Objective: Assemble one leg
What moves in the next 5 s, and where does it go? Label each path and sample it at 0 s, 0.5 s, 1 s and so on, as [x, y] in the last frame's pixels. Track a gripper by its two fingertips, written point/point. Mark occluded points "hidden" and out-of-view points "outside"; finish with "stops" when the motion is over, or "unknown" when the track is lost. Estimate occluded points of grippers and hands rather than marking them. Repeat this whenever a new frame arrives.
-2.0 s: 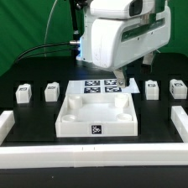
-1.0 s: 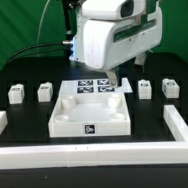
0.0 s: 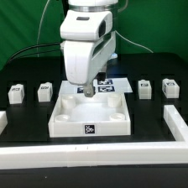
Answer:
white square tabletop: [90, 113] [90, 113] [90, 113] [90, 113] [90, 113] [90, 112] [90, 112] [92, 112] [103, 113] [119, 120] [130, 126]
gripper: [91, 95]/[100, 82] [87, 96]/[92, 84] [88, 89]/[88, 78] [89, 99]/[90, 85] [90, 105]/[91, 90] [90, 102]/[90, 93] [90, 98]/[90, 96] [90, 98]/[90, 96] [102, 98]/[102, 97] [115, 103]/[114, 101] [123, 107]/[123, 106]

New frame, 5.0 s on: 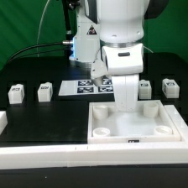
gripper: [123, 107]/[123, 106] [125, 108]/[125, 107] [123, 115]/[122, 103] [124, 115]/[123, 100] [118, 93]/[120, 81] [115, 95]/[124, 83] [109, 91]/[132, 83] [120, 86]/[146, 82] [146, 79]/[171, 75] [153, 77]/[177, 73] [152, 73]/[176, 70]

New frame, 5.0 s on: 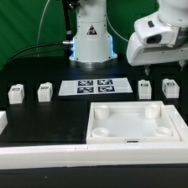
white table leg with markers: [170, 88] [170, 88] [170, 88] [170, 88] [171, 88] [171, 88] [170, 83] [155, 62] [155, 64] [159, 65] [162, 67]
gripper: [152, 73]/[176, 70] [157, 74]/[181, 71] [159, 81]/[183, 77] [161, 88]/[184, 85] [163, 89]/[181, 86] [167, 88]/[177, 87] [166, 83]/[176, 82] [151, 63]/[162, 61] [151, 65]/[162, 63] [152, 64]/[164, 62] [156, 64]/[168, 61]

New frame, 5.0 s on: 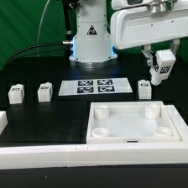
white table leg with markers: [162, 67] [164, 70] [170, 79] [172, 84] [167, 90] [162, 95] [162, 96] [167, 103] [162, 110] [163, 111] [163, 112]
gripper: [156, 64]/[168, 61] [155, 65]/[167, 62] [165, 78]/[178, 74] [165, 81]/[178, 77] [153, 88]/[168, 85] [151, 94]/[166, 90] [153, 94]/[168, 90] [157, 101]/[172, 98] [152, 107]/[168, 104] [153, 110]/[168, 107] [154, 110]/[169, 107]

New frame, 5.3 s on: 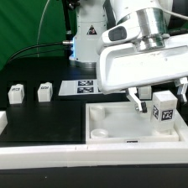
white square tabletop: [127, 127] [127, 127] [127, 127] [127, 127] [127, 127] [127, 127] [127, 127] [127, 127] [128, 128] [130, 128] [132, 128]
gripper: [148, 112]/[175, 106] [144, 112]/[178, 105] [147, 100]/[182, 93] [148, 105]/[182, 96] [147, 103]/[181, 92] [146, 108]/[181, 96] [151, 107]/[177, 99] [155, 107]/[170, 101] [155, 105]/[173, 102] [155, 104]/[172, 105] [161, 102]/[171, 107]

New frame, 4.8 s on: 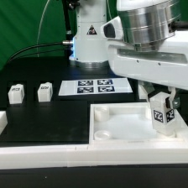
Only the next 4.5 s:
white table leg with markers: [163, 115] [164, 115] [165, 115] [166, 115] [166, 115] [167, 115] [170, 115] [168, 115] [167, 116] [168, 117]
gripper: [156, 103]/[170, 106] [169, 101]/[174, 108] [167, 97]/[180, 111] [159, 101]/outside [154, 107]/outside [154, 110]/outside [161, 108]/[185, 104] [162, 108]/[181, 105] [157, 108]/[176, 108] [160, 106]/[173, 110]

